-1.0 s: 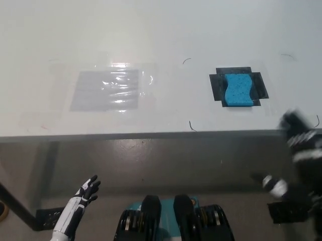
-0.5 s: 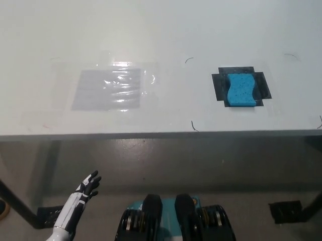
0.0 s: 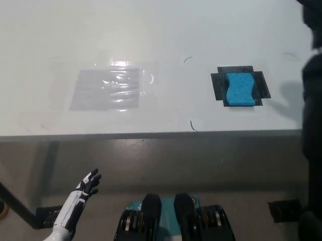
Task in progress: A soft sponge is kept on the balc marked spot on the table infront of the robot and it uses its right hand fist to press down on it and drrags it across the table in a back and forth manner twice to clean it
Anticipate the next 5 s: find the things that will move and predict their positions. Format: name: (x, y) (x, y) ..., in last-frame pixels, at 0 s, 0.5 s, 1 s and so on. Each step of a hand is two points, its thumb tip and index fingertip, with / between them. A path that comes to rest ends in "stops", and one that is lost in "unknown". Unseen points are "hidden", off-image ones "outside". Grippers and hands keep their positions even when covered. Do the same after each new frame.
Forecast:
blue sponge: (240, 89) (240, 89) (240, 89) (240, 90) (235, 91) (168, 106) (157, 108) (204, 100) (283, 95) (312, 99) (285, 96)
left robot hand: (98, 190)/(97, 170) (98, 191)/(98, 170) (99, 189)/(98, 168) (100, 188)/(99, 168) (101, 183)/(101, 163) (101, 182)/(101, 162) (100, 182)/(100, 162) (99, 182)/(99, 162) (98, 183)/(98, 163) stops
right robot hand: outside (218, 5)/(250, 2) (216, 48)/(244, 45) (218, 71)/(242, 71) (213, 72)/(238, 72) (142, 89)/(168, 84) (131, 93)/(156, 86) (180, 86)/(205, 80) (266, 80)/(288, 77) (294, 78)/(318, 83) (269, 77)/(294, 79)

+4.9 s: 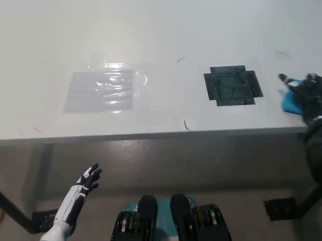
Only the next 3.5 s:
blue sponge: (297, 97) (240, 94) stops
right robot hand: (280, 76)/(306, 79) (225, 81)/(245, 75) (222, 84)/(231, 77) (224, 57)/(248, 32) (236, 43)/(273, 4) (240, 115)/(275, 61) (231, 194)/(260, 134) (222, 200)/(247, 154)

